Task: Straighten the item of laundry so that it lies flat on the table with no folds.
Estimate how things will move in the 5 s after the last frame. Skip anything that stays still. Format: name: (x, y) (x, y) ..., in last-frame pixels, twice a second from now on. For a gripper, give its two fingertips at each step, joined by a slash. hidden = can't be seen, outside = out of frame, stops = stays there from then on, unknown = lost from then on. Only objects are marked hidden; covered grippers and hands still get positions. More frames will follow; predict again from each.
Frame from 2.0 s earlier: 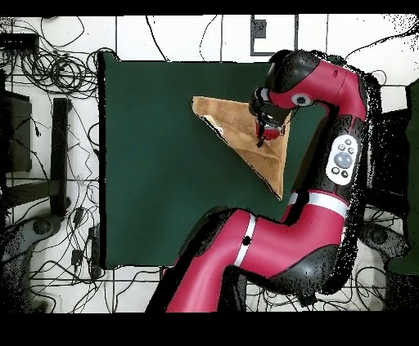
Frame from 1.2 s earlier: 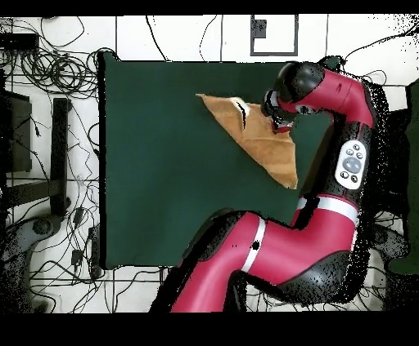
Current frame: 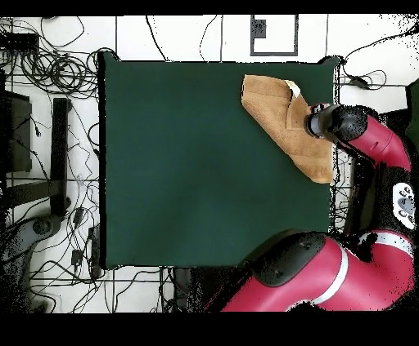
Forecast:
gripper: (318, 119)/(318, 119) (318, 119)/(318, 119) (319, 115)/(319, 115) (318, 105)/(318, 105) stops

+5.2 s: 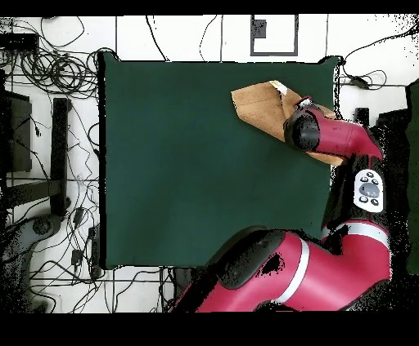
gripper: (312, 100)/(317, 108) (310, 99)/(317, 109) (310, 100)/(317, 110) (303, 106)/(310, 116) (300, 108)/(307, 118) (299, 109)/(307, 119) (301, 110)/(308, 120) (301, 115)/(308, 126) (300, 116)/(306, 127) (302, 109)/(308, 120) (301, 105)/(308, 117)

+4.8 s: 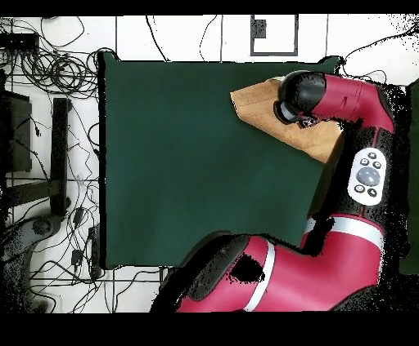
gripper: (303, 108)/(309, 120) (301, 104)/(307, 115) (298, 99)/(305, 110) (302, 98)/(309, 109) (303, 98)/(312, 108) (282, 97)/(289, 108) (272, 105)/(277, 117) (281, 109)/(285, 121) (290, 109)/(295, 121) (292, 96)/(296, 108) (291, 88)/(295, 101)

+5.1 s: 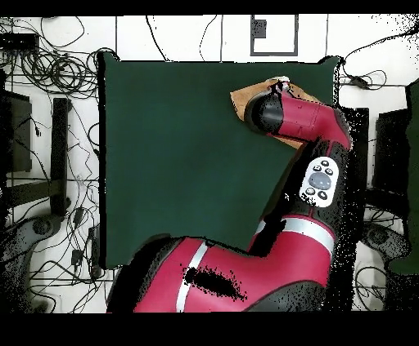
gripper: (291, 89)/(294, 102) (294, 90)/(296, 103) (279, 99)/(278, 112) (268, 118)/(266, 130) (269, 127)/(266, 139) (287, 134)/(282, 146) (305, 137)/(298, 149) (300, 140)/(294, 151) (295, 140)/(289, 151) (303, 132)/(298, 144) (308, 122)/(302, 133)

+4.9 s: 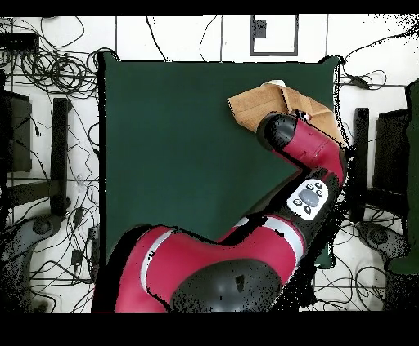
gripper: (308, 122)/(302, 134) (303, 115)/(297, 127) (297, 118)/(292, 130) (297, 118)/(292, 130) (301, 117)/(295, 128) (311, 111)/(305, 123) (311, 106)/(305, 119) (303, 99)/(298, 112) (300, 97)/(294, 109) (298, 100)/(293, 112) (287, 105)/(283, 117)

